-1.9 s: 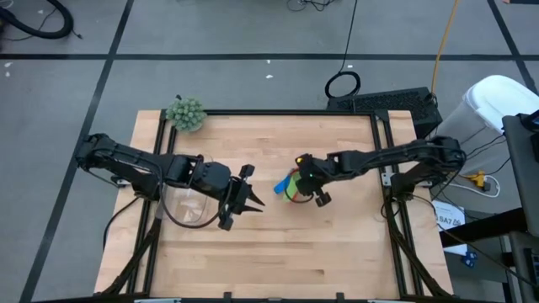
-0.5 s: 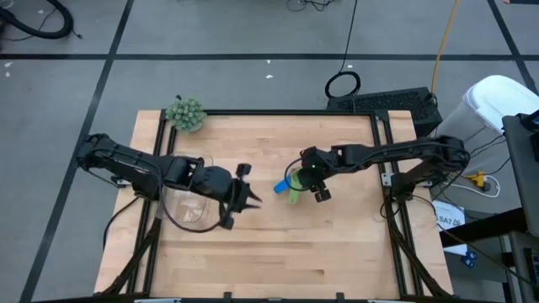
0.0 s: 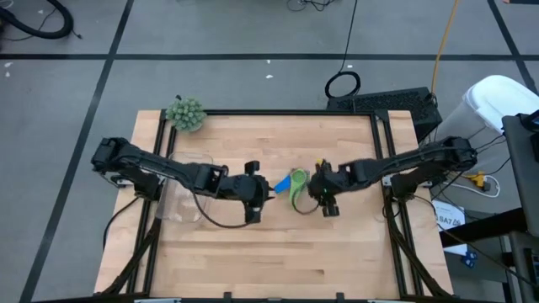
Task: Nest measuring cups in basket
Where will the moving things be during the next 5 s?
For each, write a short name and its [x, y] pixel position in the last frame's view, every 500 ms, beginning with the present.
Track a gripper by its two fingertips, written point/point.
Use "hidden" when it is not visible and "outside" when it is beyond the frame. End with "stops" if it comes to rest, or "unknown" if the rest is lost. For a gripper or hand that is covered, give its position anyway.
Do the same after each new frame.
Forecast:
robot's left gripper: [274, 190]/[274, 197] [274, 180]/[277, 199] [263, 171]/[264, 181] [264, 180]/[264, 180] [269, 174]/[270, 174] [271, 177]/[271, 177] [276, 180]/[276, 180] [278, 183]/[278, 183] [278, 183]/[278, 183] [273, 173]/[273, 176] [277, 172]/[282, 191]
robot's right gripper: [313, 199]/[312, 189] [306, 212]/[306, 201] [306, 207]/[306, 203] [302, 203]/[302, 203] [304, 198]/[304, 198] [298, 200]/[298, 200] [289, 199]/[289, 199] [284, 195]/[284, 195] [283, 194]/[283, 194] [284, 201]/[284, 201] [313, 198]/[314, 196]

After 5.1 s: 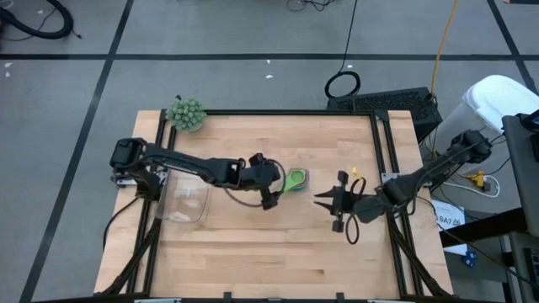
green measuring cup: [292, 180] [293, 180] [293, 179] [296, 178] [296, 177] [296, 177] [296, 177] [297, 176] [298, 175] [296, 176] [300, 168]
red measuring cup: [293, 182] [293, 181] [294, 181] [296, 180] [297, 179] [297, 178] [297, 178] [298, 177] [299, 176] [297, 177] [300, 169]
blue measuring cup: [291, 181] [292, 181] [293, 182] [296, 181] [296, 180] [296, 180] [296, 180] [297, 179] [298, 178] [296, 178] [299, 170]
gray measuring cup: [294, 181] [294, 181] [295, 182] [297, 181] [298, 180] [298, 180] [298, 180] [299, 179] [299, 178] [298, 179] [300, 171]
robot's left gripper: [276, 171]/[282, 192] [280, 176]/[286, 191] [284, 178]/[289, 193] [281, 176]/[287, 192] [287, 174]/[291, 188] [276, 170]/[282, 188] [281, 174]/[288, 192] [286, 175]/[293, 194] [287, 175]/[293, 189] [283, 179]/[285, 186] [286, 164]/[287, 172]
robot's right gripper: [314, 200]/[315, 196] [319, 203]/[321, 193] [319, 204]/[321, 193] [320, 208]/[322, 198] [320, 208]/[322, 198] [321, 209]/[322, 199] [321, 209]/[322, 199] [322, 210]/[323, 200] [322, 215]/[323, 205] stops

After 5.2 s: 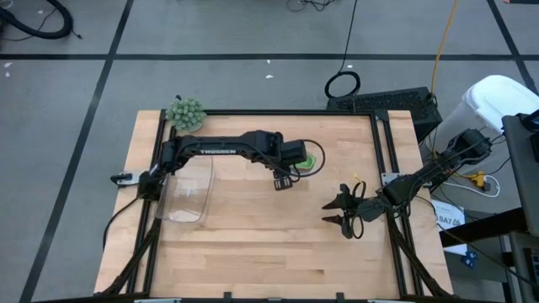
green measuring cup: [302, 163] [299, 167] [285, 147] [230, 145] [203, 161] [189, 176] [185, 182] [185, 187] [183, 190] [181, 193] [181, 195]
red measuring cup: [302, 164] [299, 168] [286, 149] [231, 146] [204, 163] [190, 178] [186, 184] [187, 189] [185, 191] stops
blue measuring cup: [301, 166] [298, 171] [286, 151] [232, 148] [206, 165] [192, 179] [189, 185] [189, 189] [188, 192] stops
gray measuring cup: [302, 167] [299, 171] [287, 151] [232, 149] [208, 166] [194, 180] [191, 186] [192, 190] [191, 193] stops
robot's left gripper: [283, 161]/[285, 169] [281, 165]/[283, 173] [270, 149]/[273, 158] [219, 151]/[225, 158] [190, 169]/[198, 174] [181, 182]/[188, 186] [177, 190]/[185, 192] [180, 197]/[187, 198] [181, 201]/[189, 202] [174, 201]/[192, 203] [171, 194]/[187, 196]

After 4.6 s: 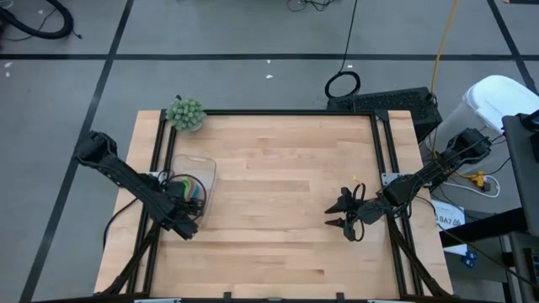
robot's left gripper: [173, 201]/[191, 202] [171, 193]/[187, 195] [199, 178]/[210, 183] [221, 180]/[224, 182] [214, 181]/[214, 181] [204, 180]/[204, 180] [216, 166]/[219, 169] [217, 153]/[220, 158] [216, 170]/[216, 171] stops
robot's right gripper: [325, 222]/[325, 213] [325, 222]/[325, 213] [324, 221]/[324, 212] [323, 221]/[322, 211] [323, 221]/[322, 211] [322, 221]/[322, 212] [322, 221]/[322, 212] [317, 211]/[316, 202] [314, 179]/[314, 179] [309, 170]/[309, 170] [323, 163]/[323, 163]

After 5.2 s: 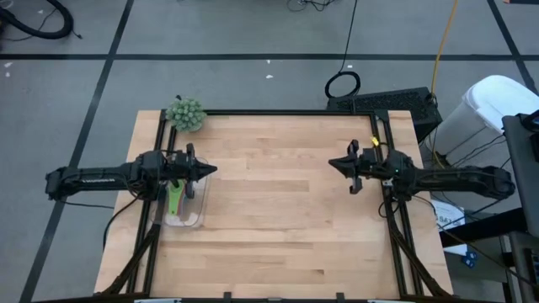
robot's left gripper: [218, 169]/[218, 169] [214, 169]/[214, 169] [208, 170]/[208, 170] stops
robot's right gripper: [329, 163]/[329, 163] [336, 165]/[336, 165] [339, 167]/[339, 167] [338, 172]/[338, 172] stops

